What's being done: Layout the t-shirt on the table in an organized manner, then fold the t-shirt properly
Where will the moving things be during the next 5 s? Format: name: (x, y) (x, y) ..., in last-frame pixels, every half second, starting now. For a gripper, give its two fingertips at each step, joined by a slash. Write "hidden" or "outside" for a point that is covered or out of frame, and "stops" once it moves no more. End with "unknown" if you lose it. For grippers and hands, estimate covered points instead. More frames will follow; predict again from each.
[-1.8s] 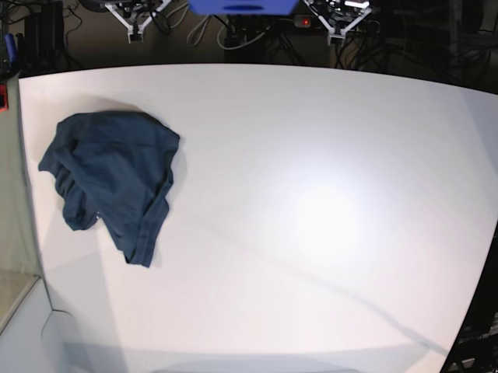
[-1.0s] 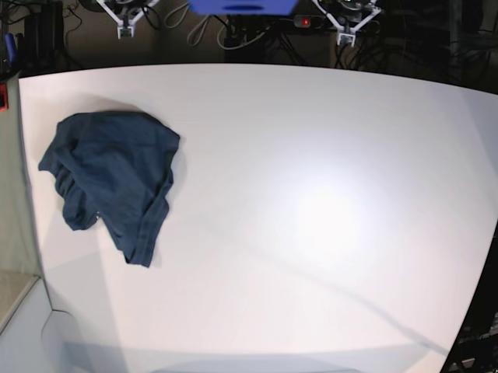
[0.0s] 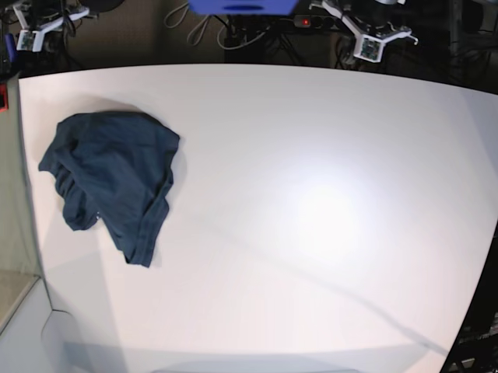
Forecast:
dark blue t-shirt: (114, 176) (114, 176) (114, 176) (114, 176) (114, 176) (114, 176) (114, 176) (114, 177) (114, 178) (198, 228) (209, 242)
robot's left gripper: (345, 61)/(345, 61) (335, 129)/(334, 129) (273, 216)/(249, 209) (184, 222)/(163, 214) (191, 201)/(172, 192) (169, 203)/(149, 194) (180, 198)/(161, 190) (163, 186)/(148, 176) (164, 193)/(163, 192) (231, 294)/(229, 294) (215, 334)/(213, 334)
robot's right gripper: (52, 50)/(51, 50) (32, 112)/(31, 112) (18, 132)/(14, 131) (18, 156)/(5, 153) (24, 163)/(11, 161) (25, 162)/(12, 160) (23, 164)/(10, 163) (23, 164)/(10, 162) (24, 159)/(11, 158) (22, 176)/(9, 174) (46, 179)/(32, 178)

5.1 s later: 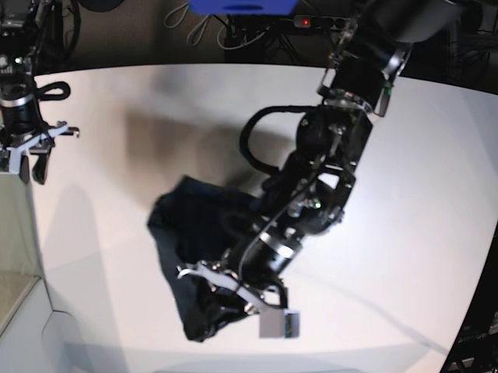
dark blue t-shirt: (212, 245) (176, 246) (241, 233) (244, 232) (247, 231) (251, 229) (215, 252) (179, 275) (148, 326) (204, 242) (230, 223)
robot's left gripper: (196, 337)/(195, 337) (227, 292)/(225, 292) (276, 200)/(259, 200) (335, 182)/(320, 185) (332, 217)/(318, 222) (338, 188)/(324, 194) (385, 197)/(373, 205) (408, 204)/(397, 213) (409, 204)/(398, 213) (423, 206)/(411, 215) (410, 228)/(396, 239)
robot's right gripper: (43, 182)/(30, 181) (41, 183)/(27, 182) (50, 183)/(35, 183) (120, 218)/(91, 227) (180, 265)/(153, 277) (201, 249)/(176, 261) (196, 260)/(195, 260) (169, 329)/(167, 330) outside (249, 254)/(247, 256) (286, 153)/(274, 177)

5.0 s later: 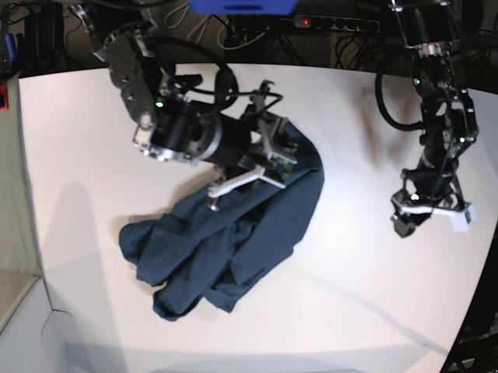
dark blue t-shirt: (230, 223) (230, 223) (234, 220) (239, 216) (248, 213) (275, 210) (302, 206) (323, 204) (323, 204) (324, 204) (315, 201)
robot's left gripper: (410, 228)/(396, 239) (311, 262)/(292, 273) (282, 259)/(261, 264) (290, 251)/(290, 251) (351, 225)/(351, 225) (433, 201)/(433, 201) (418, 226)/(418, 226) (413, 195)/(413, 195) (413, 190)/(412, 191) stops
robot's right gripper: (286, 153)/(274, 177) (216, 182)/(202, 201) (193, 174)/(178, 192) (191, 174)/(176, 192) (171, 216)/(154, 232) (180, 236)/(163, 250) (187, 260)/(171, 272) (208, 233)/(182, 251) (218, 225)/(193, 240) (223, 234)/(217, 237) (179, 226)/(177, 227)

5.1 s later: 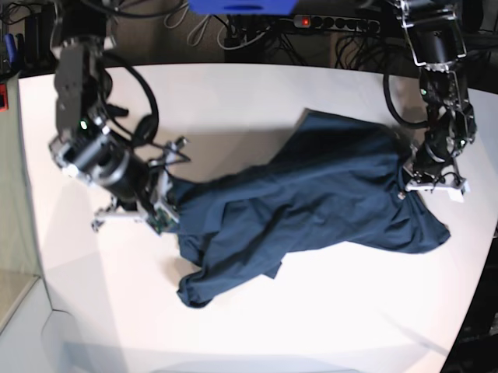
dark blue t-shirt: (313, 200) (258, 179) (255, 173) (254, 171) (257, 168) (261, 166) (272, 157) (275, 155) (275, 155) (275, 156) (268, 165)
robot's left gripper: (409, 190)/(409, 190) (413, 199)/(413, 200) (420, 194)/(410, 203) (412, 167)/(402, 176) (408, 184)/(398, 192) (353, 190)/(343, 199) (373, 183)/(362, 192) (376, 180)/(365, 188) stops
robot's right gripper: (173, 208)/(171, 209) (154, 94)/(153, 95) (127, 83)/(107, 102) (139, 238)/(115, 258) (208, 264)/(190, 281) (207, 206)/(190, 223) (200, 220)/(184, 243) (221, 248)/(203, 264) (212, 232)/(195, 246) (192, 244)/(190, 244) (133, 277)/(131, 278)

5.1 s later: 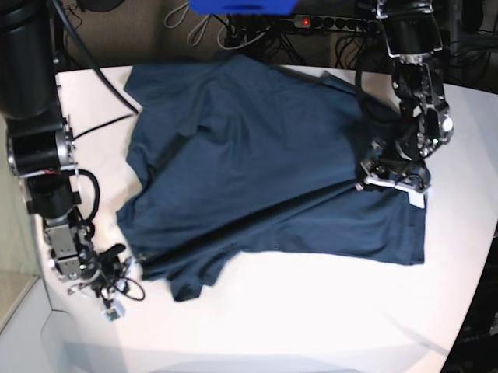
dark blue t-shirt: (266, 167) (268, 169) (268, 169) (262, 181) (227, 214) (216, 217) stops
robot's left gripper: (375, 176)/(364, 184) (379, 214)/(367, 223) (401, 173)/(389, 181) (383, 203)/(371, 210) (353, 263)/(340, 270) (278, 154)/(265, 160) (272, 154)/(259, 159) (320, 183)/(307, 189) (335, 180)/(322, 185) (397, 143)/(385, 150) (397, 144)/(384, 151)
robot's right gripper: (125, 288)/(124, 288) (124, 303)/(110, 308) (154, 232)/(137, 245) (175, 212)/(159, 221) (127, 298)/(110, 303) (140, 271)/(122, 280) (143, 254)/(126, 262) (160, 208)/(143, 219) (217, 177)/(199, 190) (241, 147)/(226, 162) (256, 138)/(242, 154)

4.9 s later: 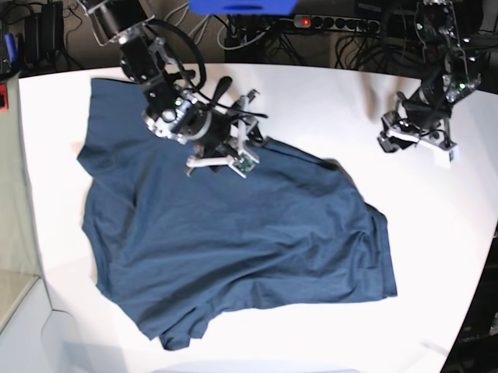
dark blue t-shirt: (216, 218) (217, 218) (219, 222) (219, 225) (219, 225) (219, 225) (219, 225) (220, 216) (230, 207) (242, 200) (255, 194)
robot's left gripper: (396, 144)/(384, 151) (395, 143)/(383, 149) (385, 141)/(372, 148) (361, 144)/(348, 150) (292, 155)/(278, 161) (295, 167)/(280, 173) (279, 185)/(267, 191) (293, 183)/(292, 183) (329, 132)/(328, 132) (394, 138)/(393, 138) (383, 162)/(381, 163)
robot's right gripper: (259, 143)/(245, 159) (248, 156)/(247, 158) (244, 209)/(242, 210) (219, 225)/(212, 233) (210, 234)/(193, 248) (201, 226)/(185, 239) (195, 219)/(179, 232) (181, 217)/(166, 230) (183, 190)/(168, 204) (183, 185)/(168, 199) (180, 197)/(165, 209)

